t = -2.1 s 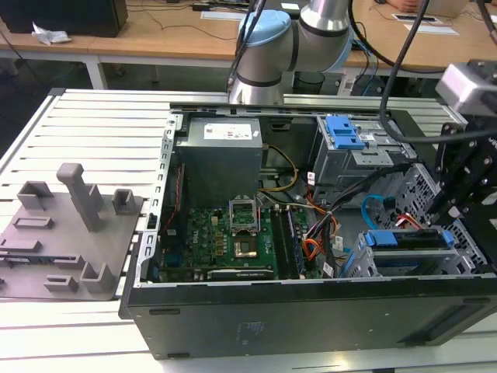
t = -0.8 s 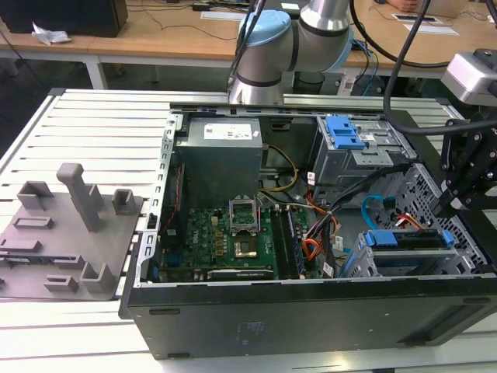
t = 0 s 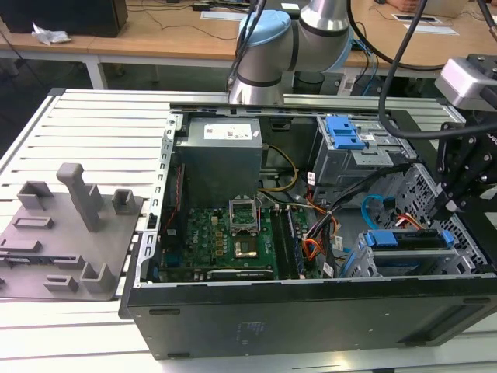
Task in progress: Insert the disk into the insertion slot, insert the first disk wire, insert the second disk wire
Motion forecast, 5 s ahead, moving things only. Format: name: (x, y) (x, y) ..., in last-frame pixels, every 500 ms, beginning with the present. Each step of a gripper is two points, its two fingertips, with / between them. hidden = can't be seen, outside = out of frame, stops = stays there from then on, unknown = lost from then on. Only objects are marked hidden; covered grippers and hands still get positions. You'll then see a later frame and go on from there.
gripper: (438, 211)/(438, 211) (429, 213)/(430, 214) (423, 214)/(423, 215) (423, 215)/(423, 215) (423, 215)/(423, 215) (421, 213)/(424, 217) (416, 203)/(428, 224) (406, 185)/(416, 204) (402, 178)/(412, 195) stops

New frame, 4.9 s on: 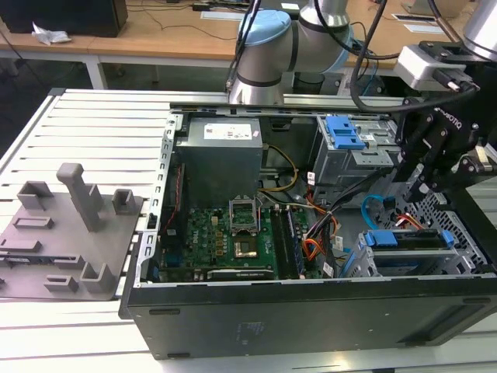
gripper: (401, 178)/(414, 196) (400, 179)/(413, 196) (392, 180)/(405, 198) (392, 189)/(407, 206) (381, 195)/(395, 212) (380, 196)/(394, 212) (385, 203)/(388, 206) (386, 204)/(388, 207) (387, 206)/(389, 210) stops

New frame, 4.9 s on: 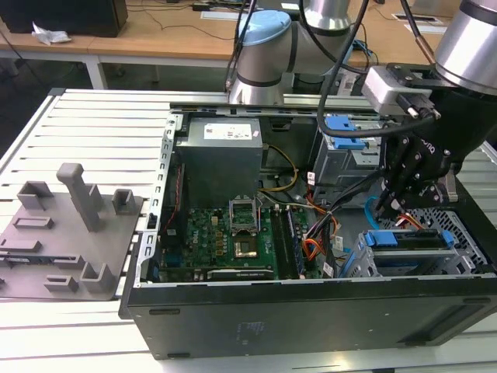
blue SATA data cable: (376, 211) (379, 212) (382, 214) (385, 215) (387, 215) (389, 216) (391, 216) stops
gripper: (386, 207)/(388, 211) (392, 208)/(394, 211) (398, 217)/(400, 220) (404, 220)/(406, 224) (408, 221)/(410, 225) (409, 224)/(411, 228) (409, 226)/(411, 230) (409, 228)/(411, 232) (408, 226)/(413, 235) (414, 218)/(419, 227) (423, 206)/(428, 214)

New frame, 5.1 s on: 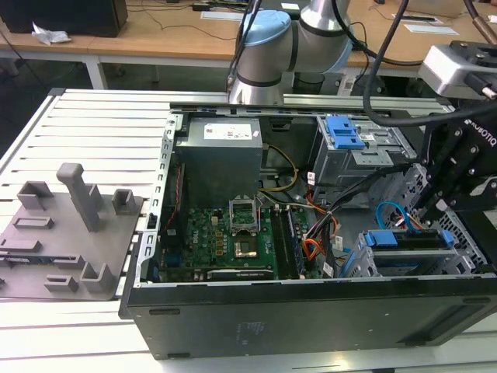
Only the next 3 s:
gripper: (424, 204)/(430, 213) (424, 204)/(430, 213) (427, 208)/(427, 208) (427, 208)/(427, 208) (426, 208)/(426, 208) (417, 208)/(418, 209) (406, 211)/(407, 211)

